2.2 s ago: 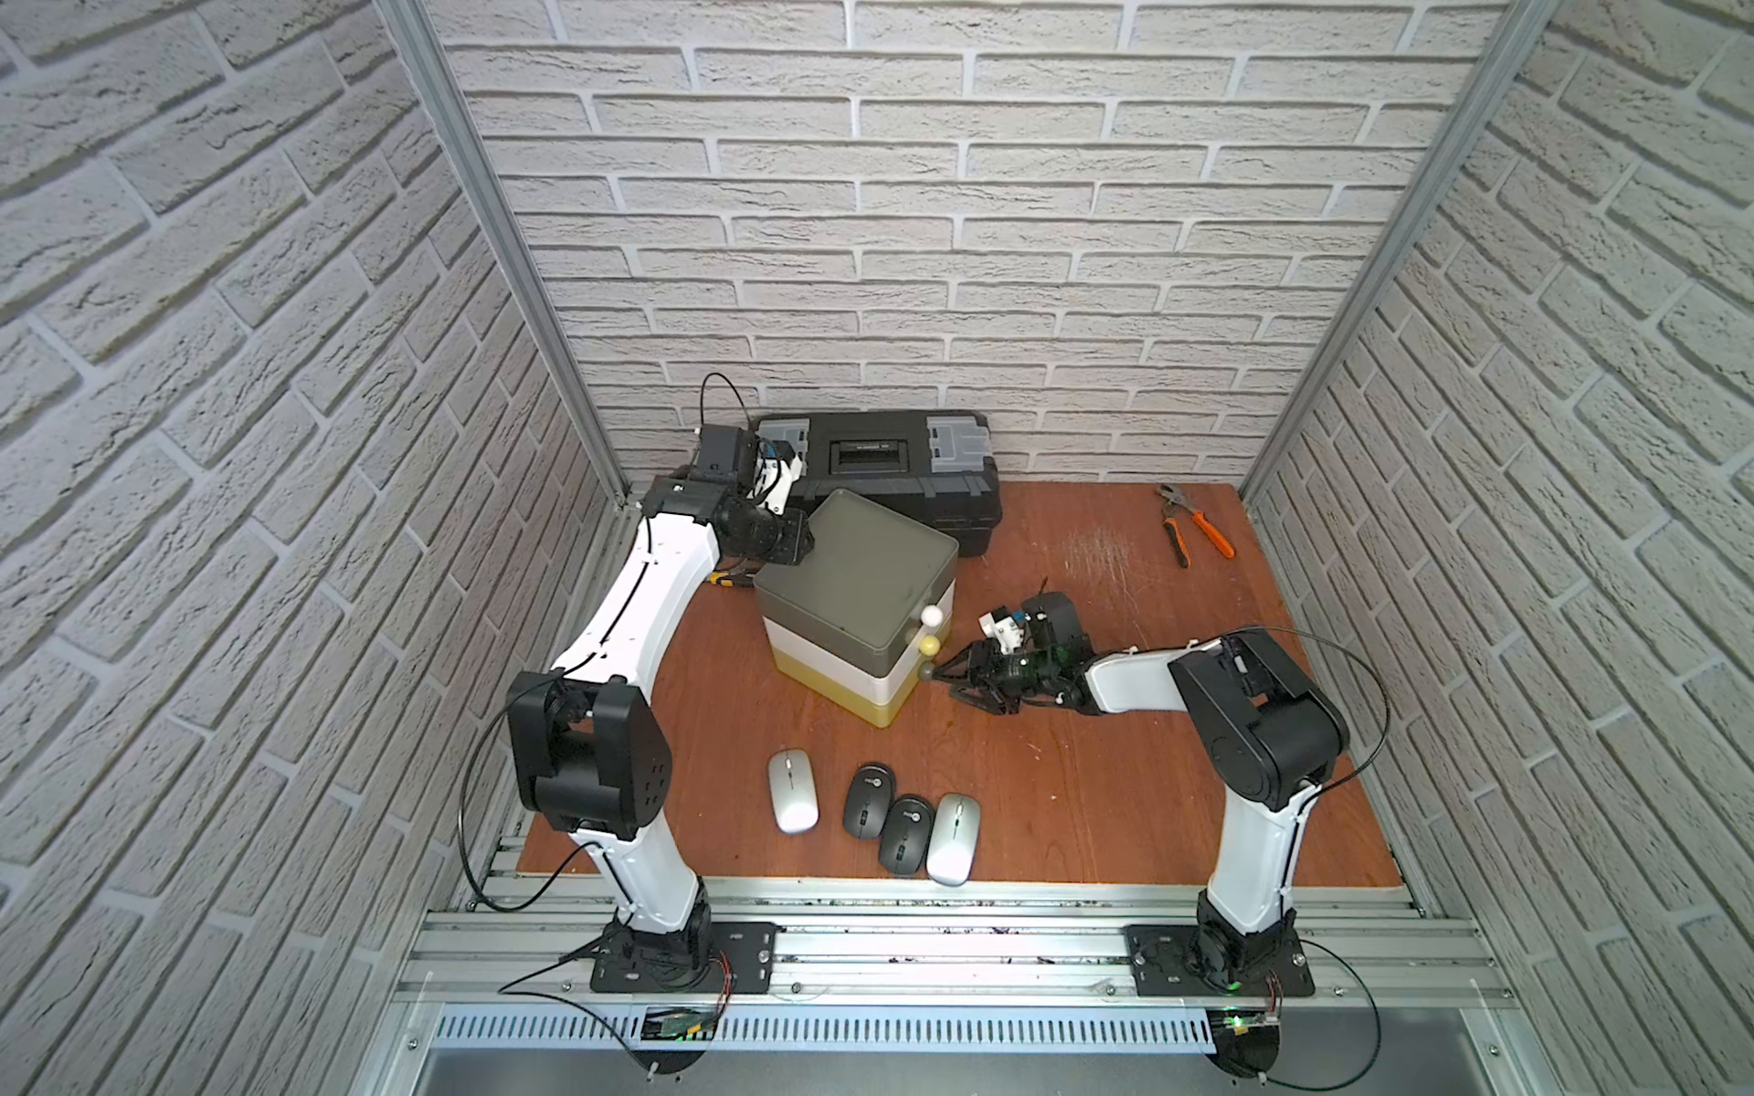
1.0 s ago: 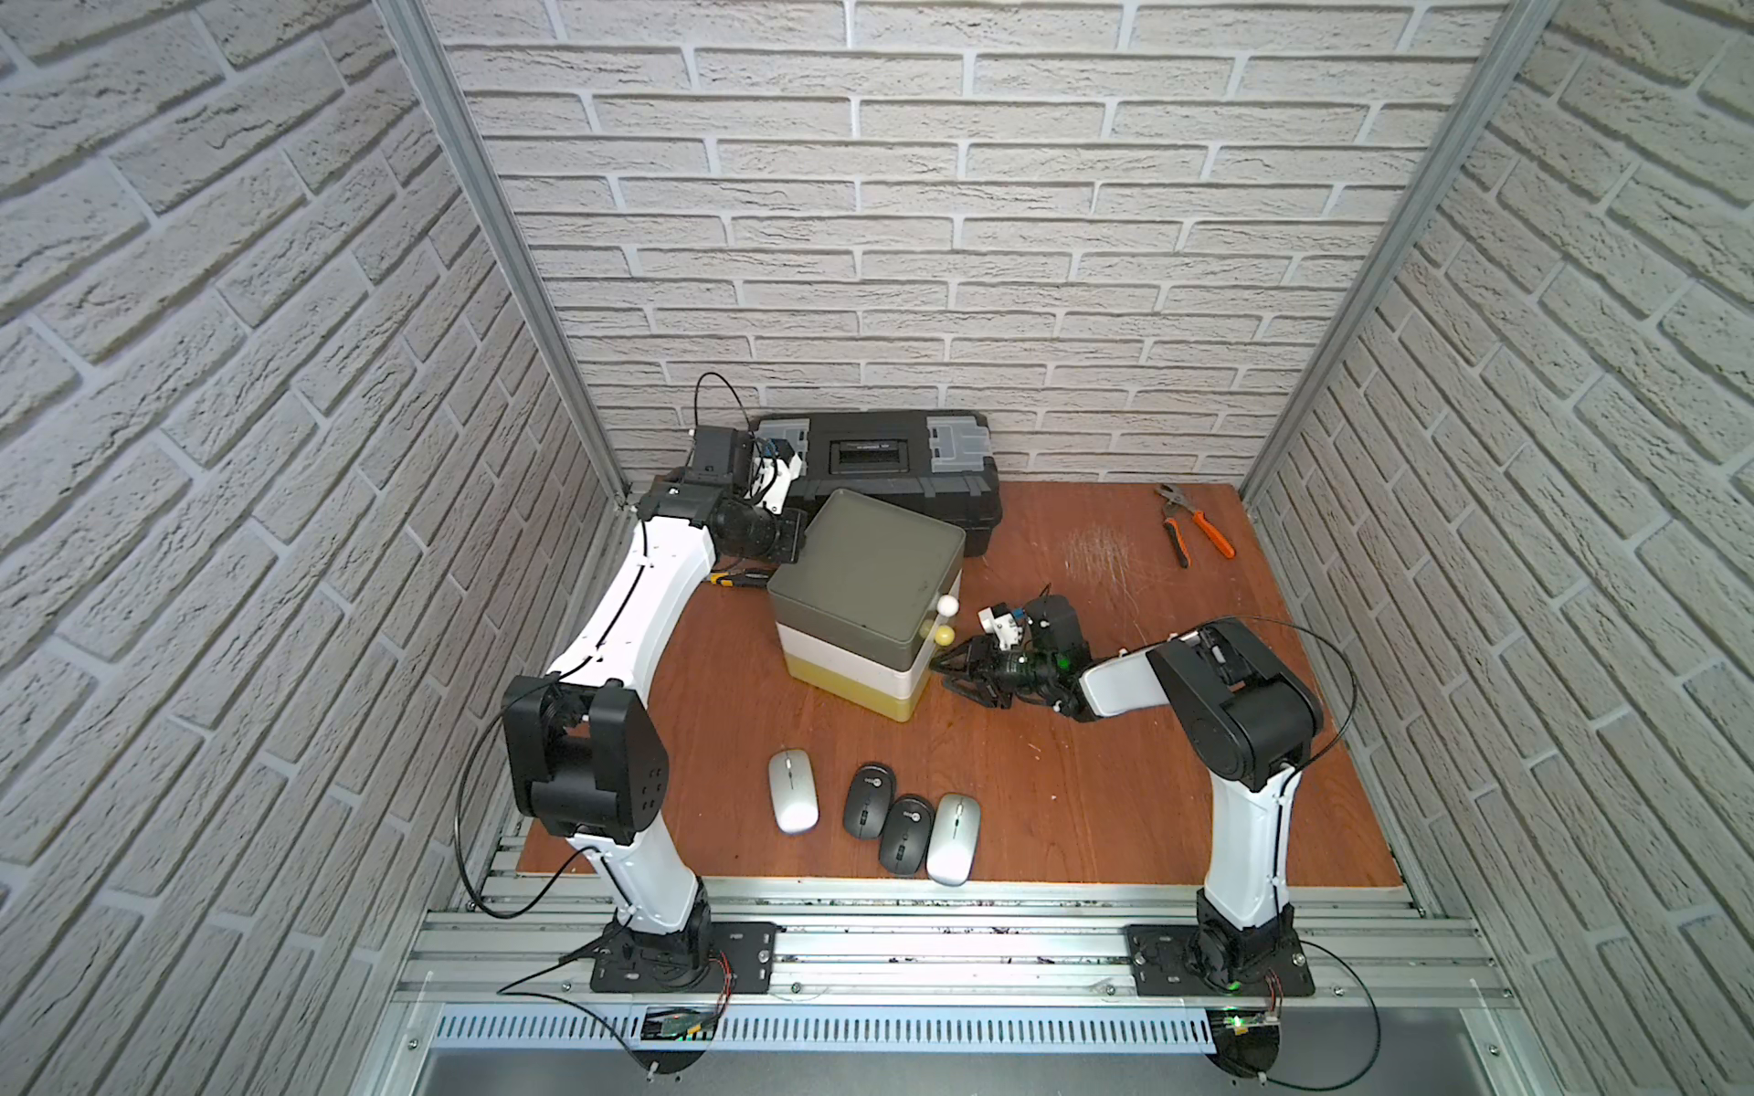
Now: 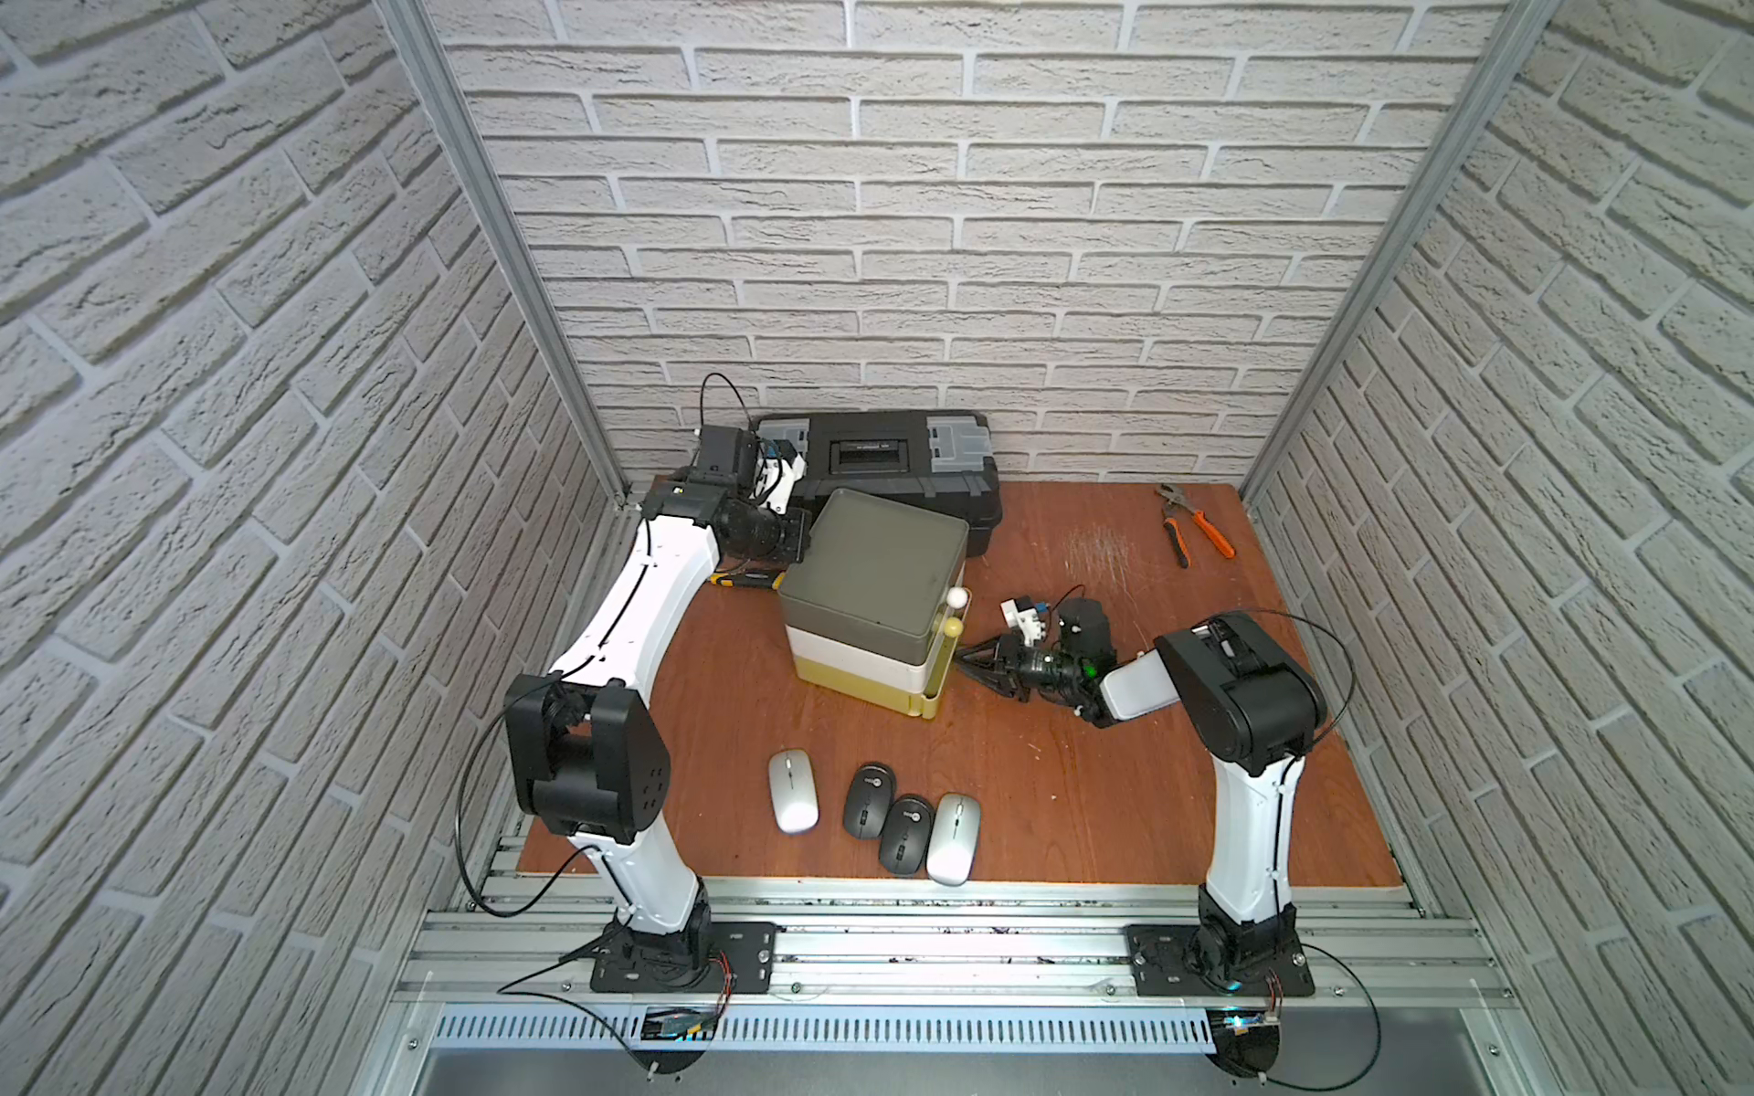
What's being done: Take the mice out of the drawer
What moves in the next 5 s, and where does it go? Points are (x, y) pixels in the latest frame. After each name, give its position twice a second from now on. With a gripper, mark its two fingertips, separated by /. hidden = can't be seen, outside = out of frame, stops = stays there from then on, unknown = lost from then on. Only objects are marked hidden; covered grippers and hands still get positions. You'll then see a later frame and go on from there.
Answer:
yellow drawer: (882, 649) (921, 642) (926, 641) (926, 641) (941, 644) (959, 647) (969, 649) (980, 651) stops
dark grey mouse: hidden (943, 647) (943, 647) (943, 647) (955, 648) (970, 650) (983, 653) (995, 656) stops
robot's left gripper: (806, 550)/(808, 550) (806, 541)/(808, 541) (806, 540)/(808, 540) (806, 542)/(807, 542) (806, 542)/(808, 542) (806, 542)/(807, 542) (807, 539)/(810, 540) (805, 499)/(858, 527) (993, 595)/(1036, 631) (987, 632)/(1033, 656) (982, 640)/(1027, 663)
robot's right gripper: (959, 657)/(963, 666) (1015, 668)/(1016, 670) (1019, 654)/(1038, 673) (996, 610)/(1032, 618) (983, 646)/(1024, 648) (1036, 654)/(1079, 655) (1047, 663)/(1089, 665) (1047, 637)/(1089, 643) (1153, 623)/(1192, 647) stops

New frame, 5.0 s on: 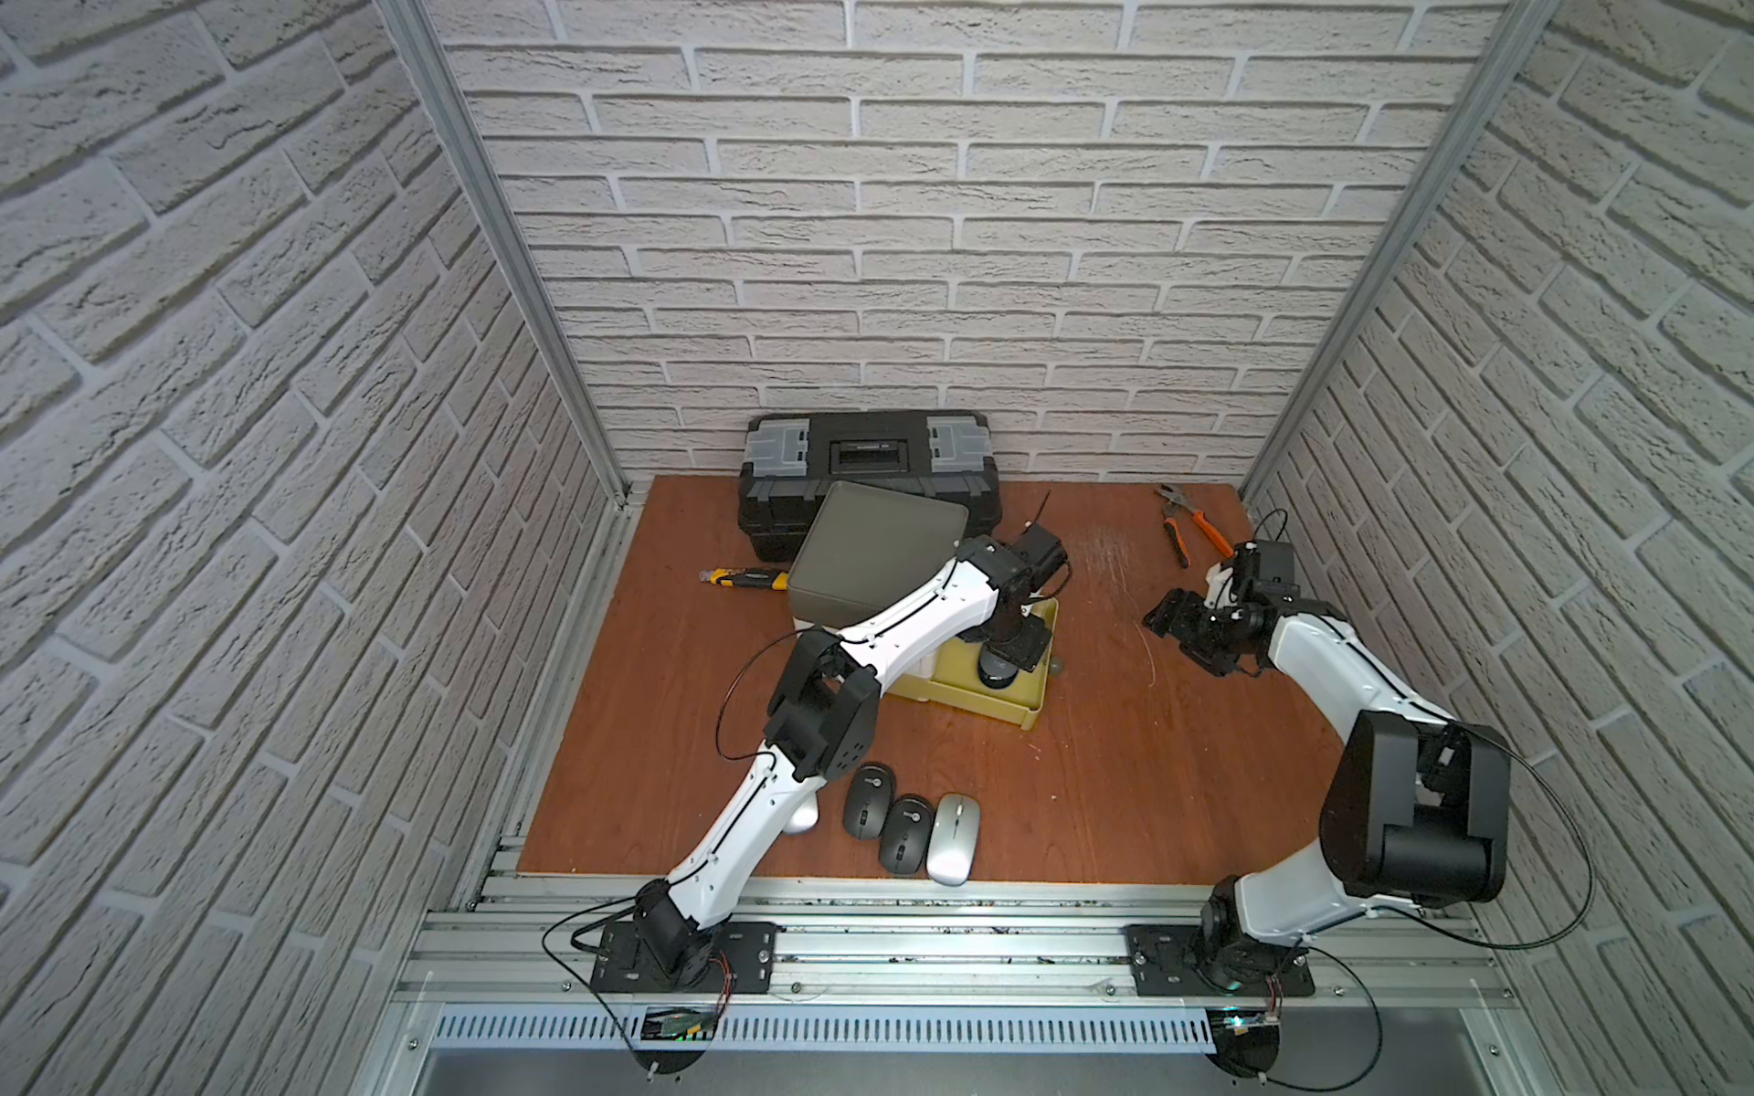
yellow drawer: (984, 652) (984, 652) (984, 652) (984, 652) (984, 652) (984, 652) (984, 652) (984, 652) (958, 647) (892, 635) (877, 633)
dark grey mouse: (1000, 658) (1000, 658) (1000, 658) (1014, 633) (1017, 641) (1020, 644) (1018, 634) (1015, 621) (990, 576) (871, 627) (814, 737)
robot's left gripper: (982, 640)/(1027, 663) (979, 647)/(1020, 677) (981, 648)/(1022, 678) (1009, 613)/(1025, 623) (990, 631)/(1025, 658) (995, 630)/(1032, 659) (1003, 626)/(1035, 648) (991, 629)/(1022, 654) (986, 534)/(1026, 566) (846, 607)/(889, 633) (782, 735)/(832, 744)
robot's right gripper: (1146, 620)/(1181, 646) (1144, 620)/(1179, 645) (1141, 618)/(1175, 644) (1135, 619)/(1170, 644) (1115, 637)/(1150, 662) (1111, 639)/(1145, 663) (1106, 640)/(1139, 663) (1095, 643)/(1129, 665) (1045, 658)/(1080, 675) (971, 636)/(1004, 650) (971, 637)/(1005, 651)

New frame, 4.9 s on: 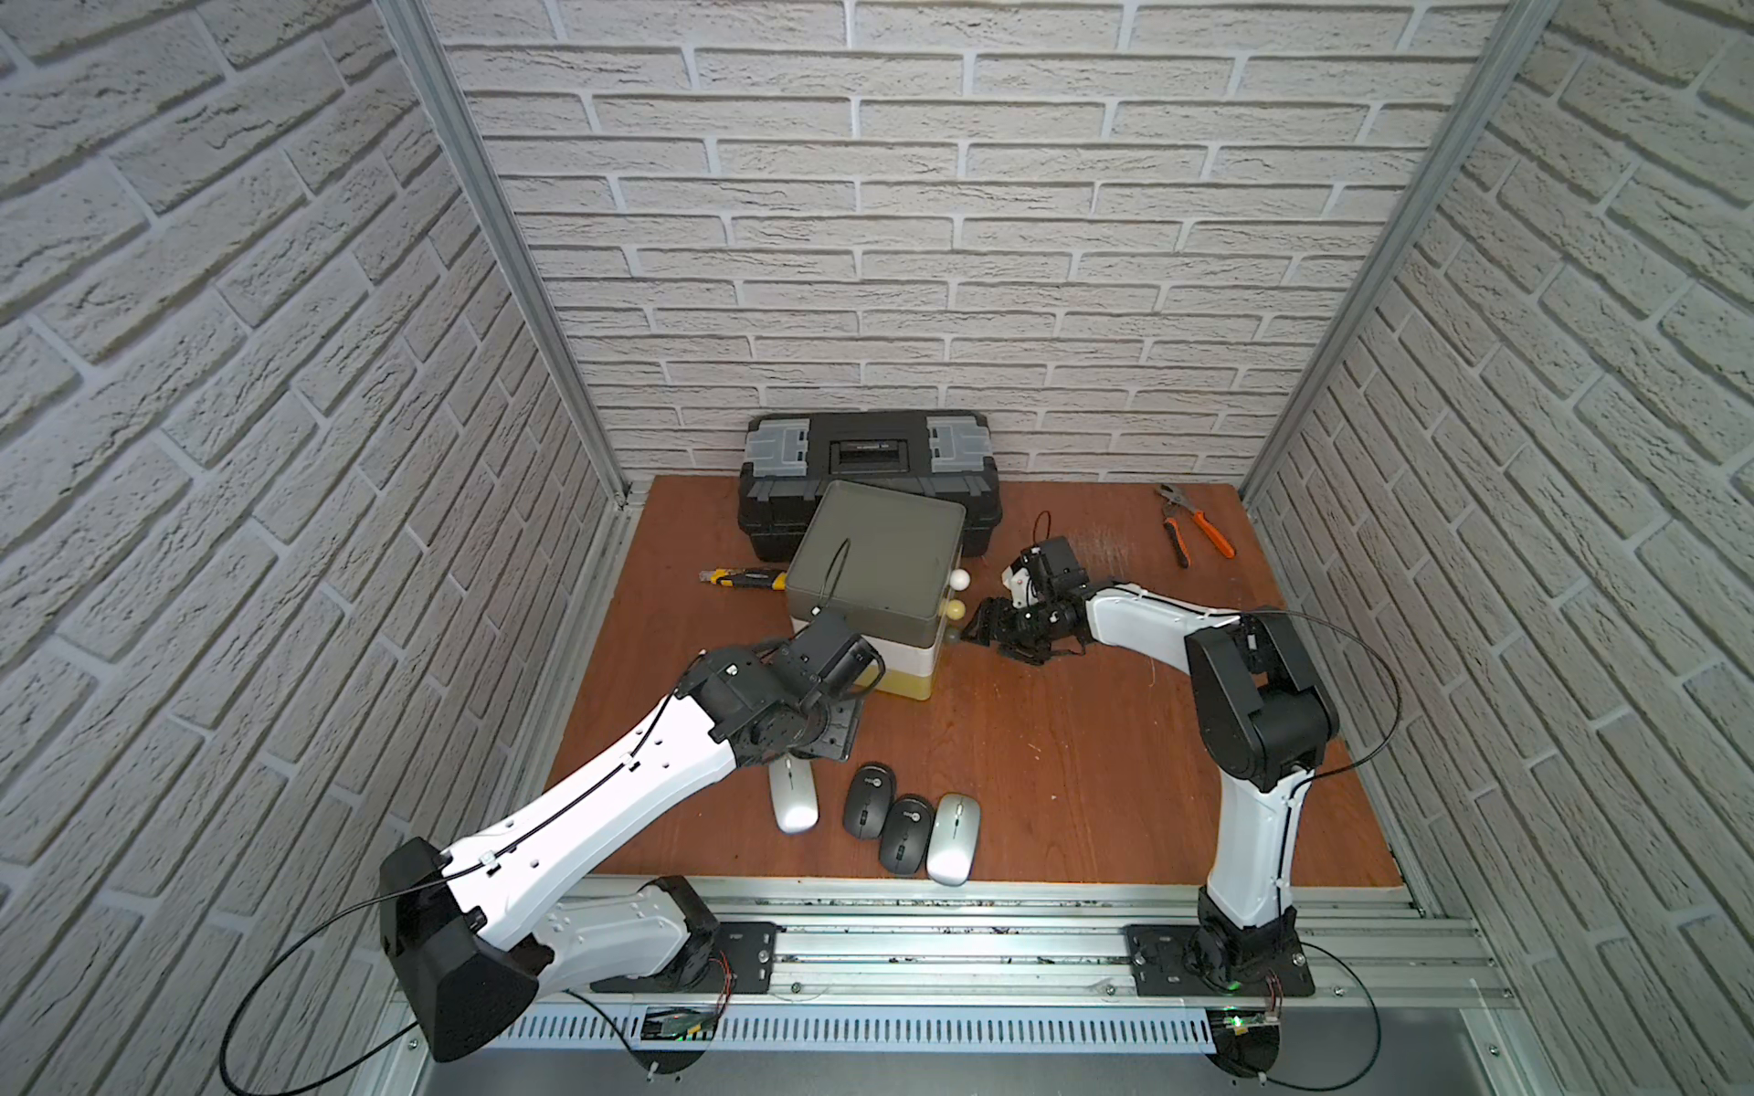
dark grey mouse: (825, 726) (768, 779) (745, 803) (780, 769) (800, 764) stops
white mouse: (792, 789) (794, 791) (800, 790) (827, 783) (852, 792) stops
robot's left gripper: (792, 715)/(841, 728) (719, 799)/(768, 786) (707, 823)/(752, 804) (762, 766)/(806, 764) (759, 764)/(825, 766) (762, 742)/(836, 753) (659, 692)/(732, 667) (607, 703)/(679, 666) stops
robot's right gripper: (965, 635)/(998, 649) (1011, 645)/(1048, 658) (1019, 660)/(1056, 672) (1030, 653)/(1067, 665) (1038, 653)/(1075, 665) (1045, 737)/(1088, 739) (1061, 772)/(1108, 773) (1031, 899)/(1076, 878) (953, 951)/(989, 912) (945, 889)/(980, 856) (921, 935)/(948, 892)

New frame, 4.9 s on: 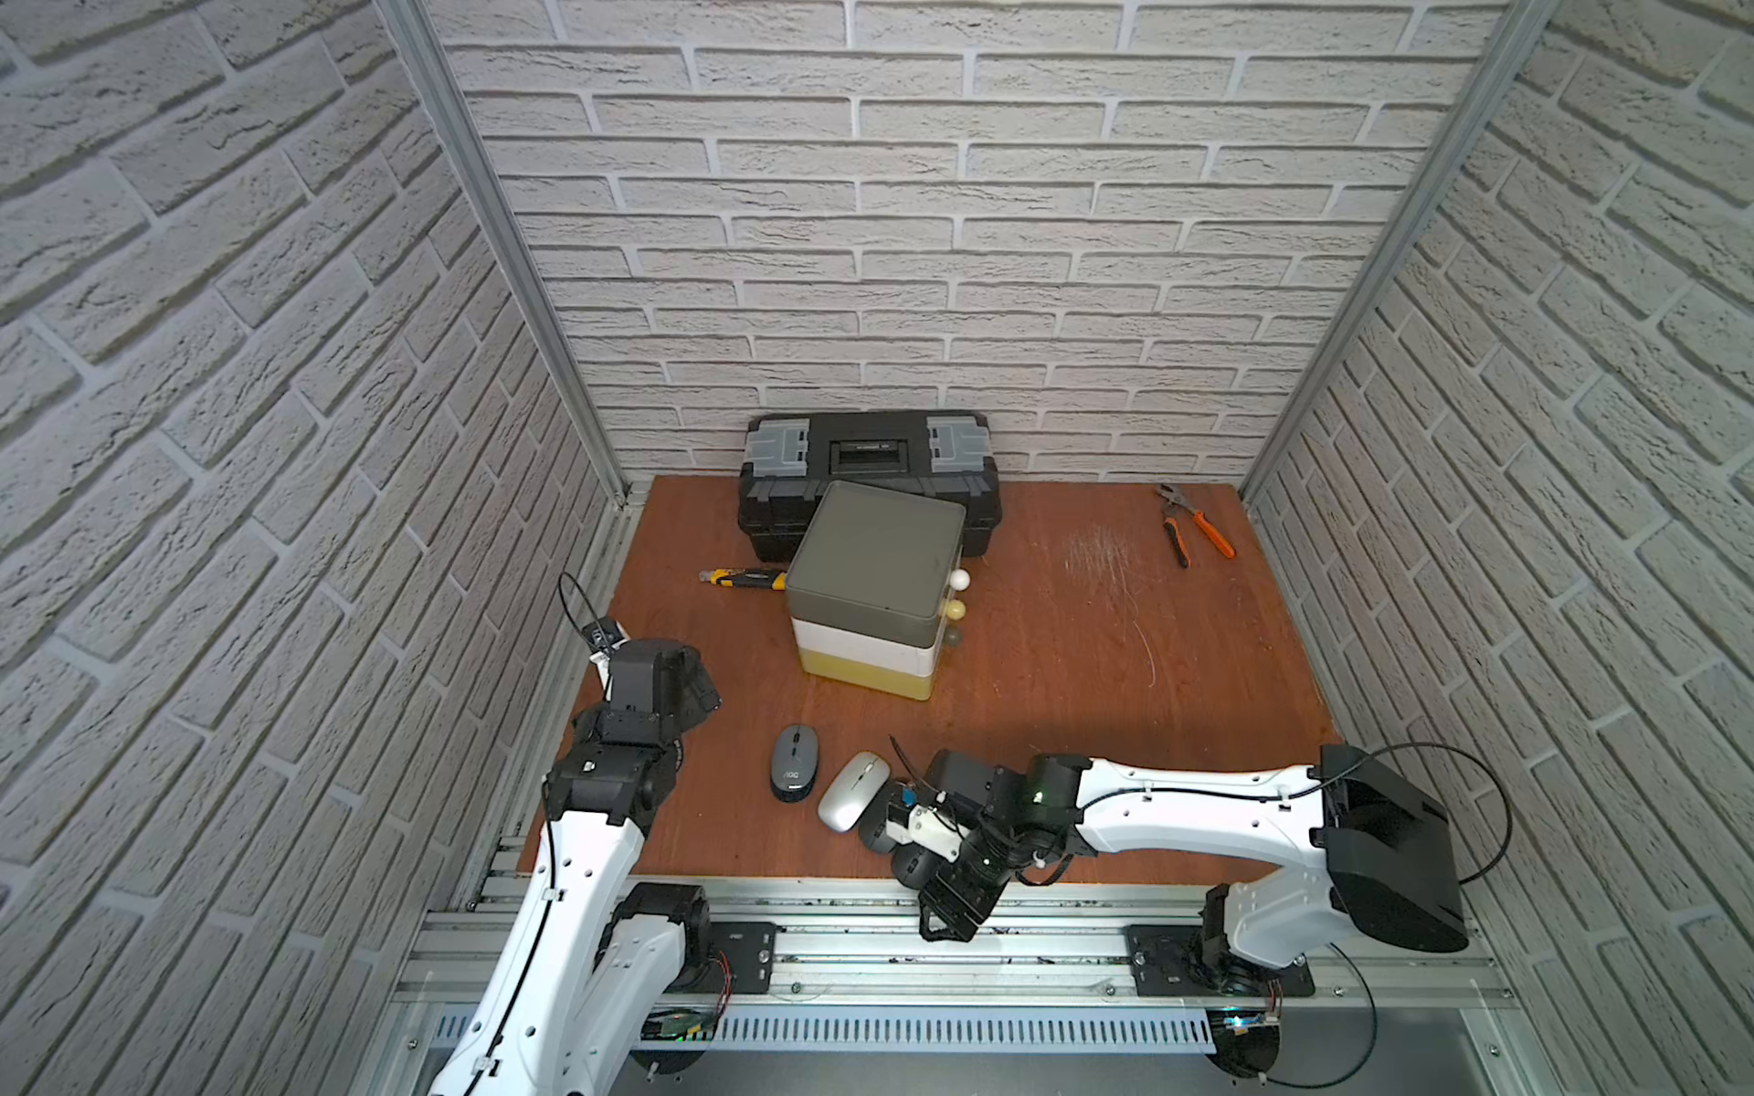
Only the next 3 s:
robot's left gripper: (612, 712)/(684, 675) (613, 712)/(685, 676) (638, 732)/(710, 707) (651, 680)/(720, 675) (702, 617)/(762, 628) (674, 659)/(736, 659) (670, 644)/(734, 641)
robot's right gripper: (926, 929)/(955, 887) (906, 908)/(934, 871) (947, 800)/(978, 769) (1094, 650)/(1140, 663) (1099, 639)/(1148, 655) (1145, 615)/(1198, 626) (1108, 643)/(1171, 641)

